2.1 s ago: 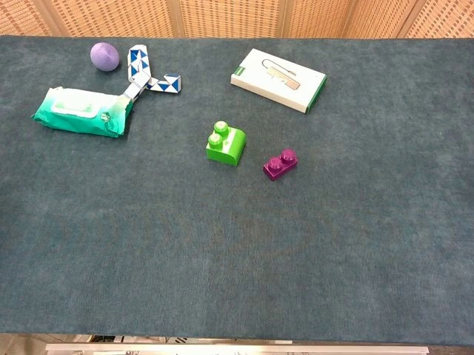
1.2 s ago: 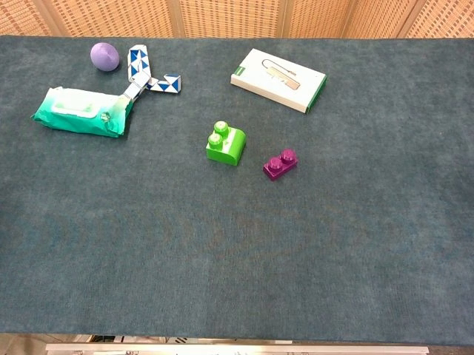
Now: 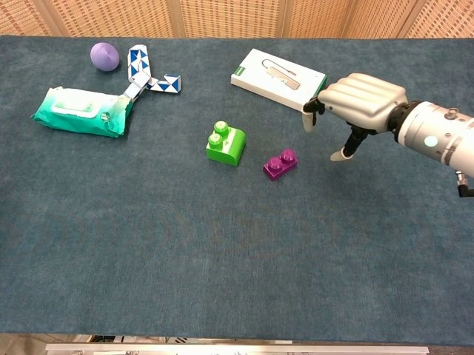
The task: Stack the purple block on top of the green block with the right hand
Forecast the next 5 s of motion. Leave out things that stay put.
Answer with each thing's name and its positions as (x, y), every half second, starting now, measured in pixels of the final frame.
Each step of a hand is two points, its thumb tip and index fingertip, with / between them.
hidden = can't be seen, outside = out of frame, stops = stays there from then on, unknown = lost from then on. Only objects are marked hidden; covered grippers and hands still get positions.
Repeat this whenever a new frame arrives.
purple block: (281, 165) (281, 165) (280, 165) (277, 161) (259, 142) (232, 123) (224, 109) (221, 103) (220, 111) (235, 113) (244, 109)
green block: (226, 144) (226, 144) (226, 144) (226, 144) (226, 144) (226, 144) (226, 144) (226, 144) (228, 145) (236, 150) (238, 152)
five-fingered robot hand: (333, 158)/(309, 130) (305, 162)/(284, 139) (293, 167)/(275, 149) (288, 165)/(275, 150) (271, 146)/(257, 132) (244, 125)/(230, 111) (235, 112)/(222, 98) (232, 106)/(220, 92) (230, 113)/(219, 101) (246, 115)/(233, 103) (255, 112)/(242, 98)

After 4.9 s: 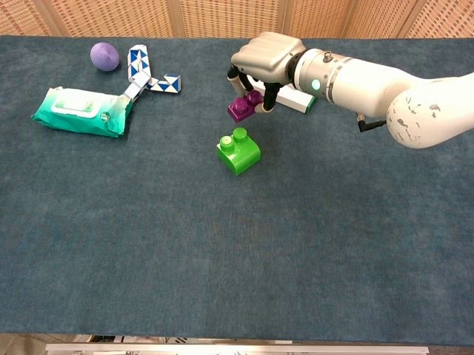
purple block: (245, 106) (237, 124) (231, 130) (233, 133) (234, 134) (236, 136) (238, 138) stops
five-fingered robot hand: (257, 109)/(243, 95) (249, 126)/(236, 113) (243, 132)/(229, 119) (244, 134)/(230, 122) (245, 135)/(231, 124) (247, 137)/(233, 125) (248, 138)/(235, 127) (247, 136)/(233, 126) (249, 138)/(228, 128) (243, 141)/(219, 129) (244, 149)/(219, 137)

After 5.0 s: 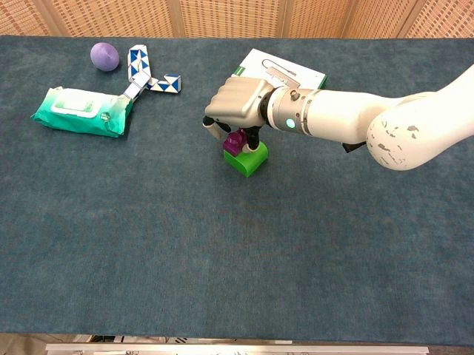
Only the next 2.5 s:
five-fingered robot hand: (244, 149)/(219, 137) (241, 150)/(225, 139) (244, 150)/(216, 133) (255, 143)/(202, 107) (302, 109)/(253, 61) (387, 78)/(356, 27)

